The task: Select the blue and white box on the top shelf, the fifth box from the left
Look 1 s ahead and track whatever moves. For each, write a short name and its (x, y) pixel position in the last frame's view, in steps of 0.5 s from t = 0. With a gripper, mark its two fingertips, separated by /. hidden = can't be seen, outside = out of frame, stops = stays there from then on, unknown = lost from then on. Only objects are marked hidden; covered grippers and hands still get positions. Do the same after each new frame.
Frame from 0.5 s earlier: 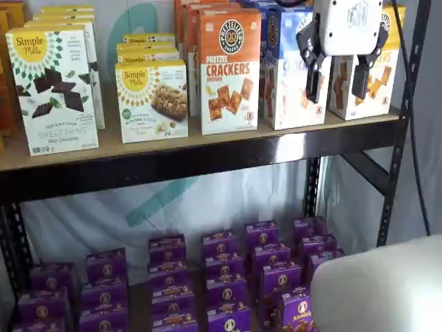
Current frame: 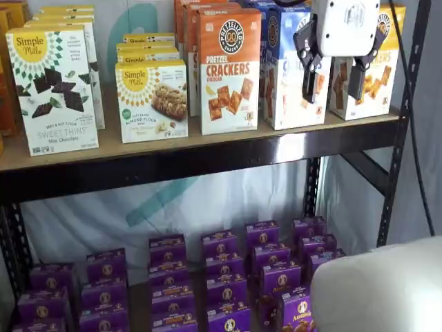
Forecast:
robot gripper: (310, 102)/(356, 98) (296, 80)/(341, 76) (294, 49)/(335, 47)

